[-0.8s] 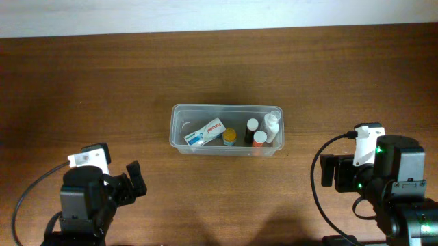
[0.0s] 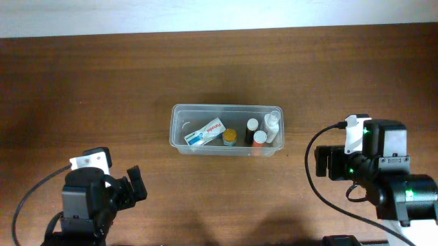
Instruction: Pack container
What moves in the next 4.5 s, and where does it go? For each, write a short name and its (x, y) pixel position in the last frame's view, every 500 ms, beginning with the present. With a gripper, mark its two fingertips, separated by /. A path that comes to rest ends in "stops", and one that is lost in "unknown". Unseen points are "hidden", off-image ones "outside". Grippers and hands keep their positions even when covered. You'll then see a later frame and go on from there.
robot's left gripper: (98, 181)/(137, 170) (99, 181)/(138, 170) (99, 181)/(138, 170) (99, 181)/(138, 170) (99, 181)/(138, 170) (100, 183)/(135, 171) (101, 162)/(135, 153) stops

